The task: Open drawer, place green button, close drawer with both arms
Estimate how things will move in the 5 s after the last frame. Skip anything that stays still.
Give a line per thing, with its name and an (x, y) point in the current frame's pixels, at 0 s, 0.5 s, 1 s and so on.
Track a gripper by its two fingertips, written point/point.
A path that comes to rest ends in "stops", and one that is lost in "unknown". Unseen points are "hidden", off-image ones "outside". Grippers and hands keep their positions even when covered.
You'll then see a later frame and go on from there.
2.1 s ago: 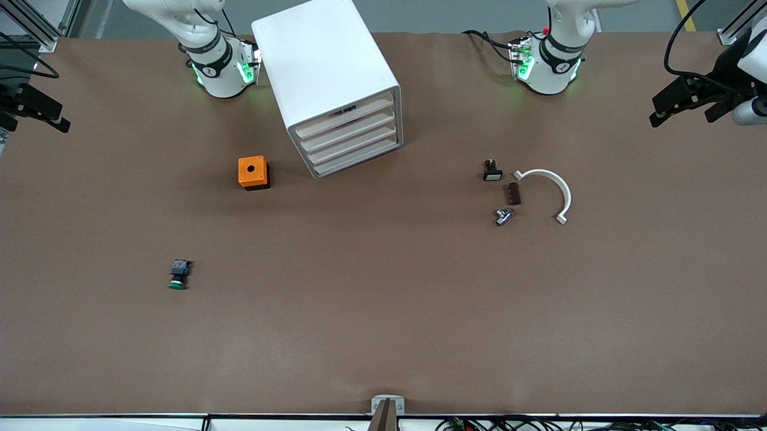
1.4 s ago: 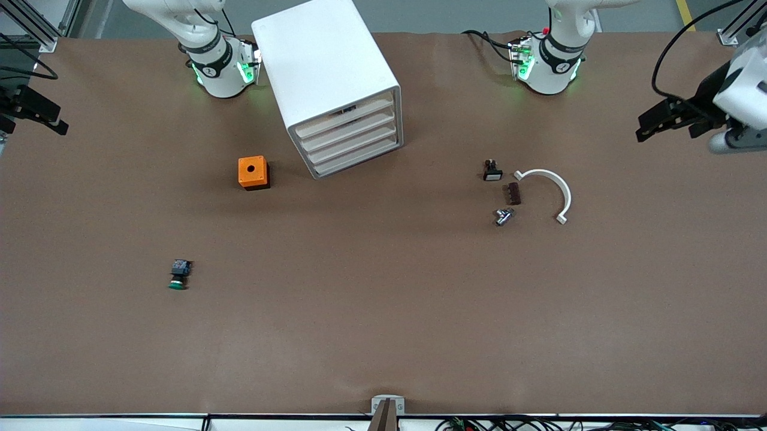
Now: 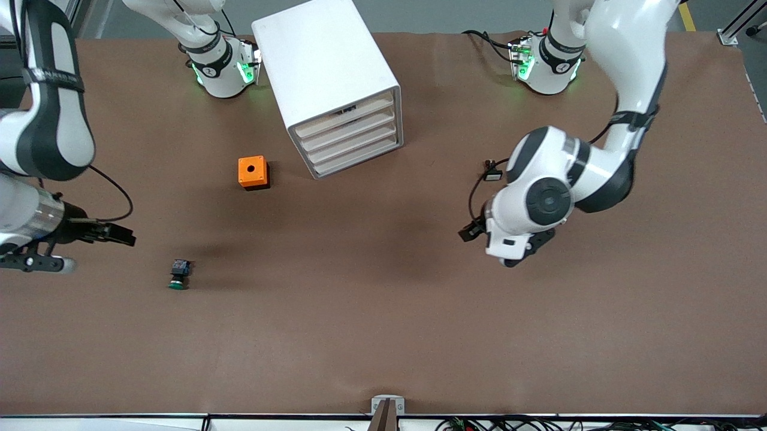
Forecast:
green push button: (180, 274) (180, 274) (180, 274) (180, 274) (180, 274) (180, 274) (182, 274) (186, 273) (211, 261) (289, 218) (341, 180)
white drawer: (339, 122) (339, 122) (339, 122) (339, 122) (339, 122) (339, 122) (341, 126) (345, 132) (350, 142) (360, 159) (360, 159)
robot's left gripper: (468, 230)/(496, 209) (419, 219)/(436, 191) (390, 197)/(394, 165) (367, 181)/(368, 150) (360, 178)/(360, 149) (351, 162)/(349, 138) (348, 151)/(347, 142) (348, 148)/(347, 144) (365, 181)/(364, 177) (374, 199)/(373, 184) (400, 229)/(399, 200)
robot's right gripper: (95, 240)/(133, 242) (141, 262)/(174, 266) (156, 263)/(187, 269) (162, 268)/(192, 274) (166, 268)/(194, 274) (177, 269)/(189, 272) (177, 269)/(189, 272) (177, 269)/(189, 272) (204, 256)/(216, 262) (296, 206)/(307, 216) (348, 169)/(357, 180)

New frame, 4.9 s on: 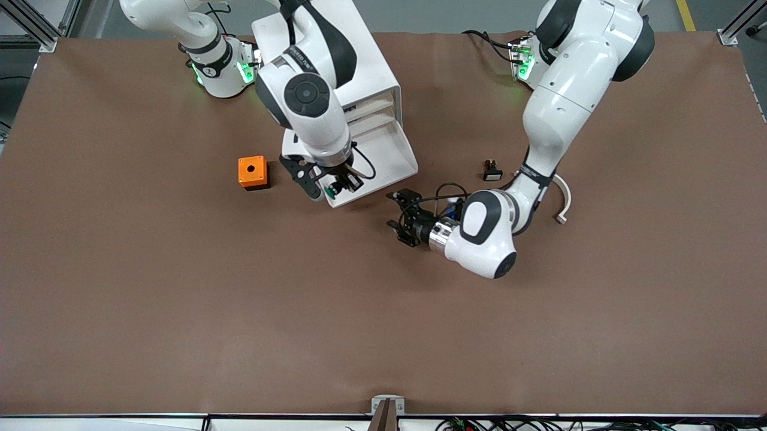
green push button: (337, 184) (354, 170) (362, 164) (366, 165) (364, 164) (360, 158) (356, 151) hidden hidden hidden hidden
white drawer: (360, 159) (360, 159) (360, 159) (360, 159) (358, 157) (354, 149) (349, 140) (340, 124) stops
robot's left gripper: (388, 221)/(387, 196) (439, 232)/(441, 201) (448, 232)/(460, 199) (427, 240)/(449, 213) (396, 240)/(422, 221) (375, 216)/(402, 200) (353, 190)/(379, 174) (336, 165)/(361, 149) (338, 169)/(363, 152) (414, 225)/(440, 200) (516, 212)/(551, 186)
robot's right gripper: (342, 174)/(352, 185) (362, 159)/(370, 170) (369, 153)/(376, 165) (370, 152)/(378, 166) (356, 155)/(378, 177) (304, 201)/(339, 209) (218, 246)/(256, 246) (107, 235)/(148, 231) (60, 200)/(105, 198) (65, 197)/(108, 197) (44, 193)/(91, 193)

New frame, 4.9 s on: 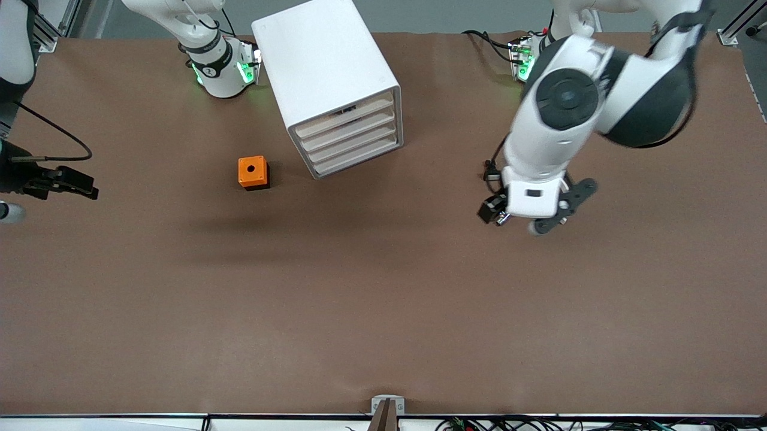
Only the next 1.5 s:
robot's left gripper: (489, 217)/(521, 190) (586, 190)/(629, 168) (647, 149)/(695, 140) (635, 123)/(684, 118)
robot's right gripper: (50, 196)/(96, 195) (40, 184)/(87, 184) (27, 166)/(75, 167) (31, 155)/(78, 155)

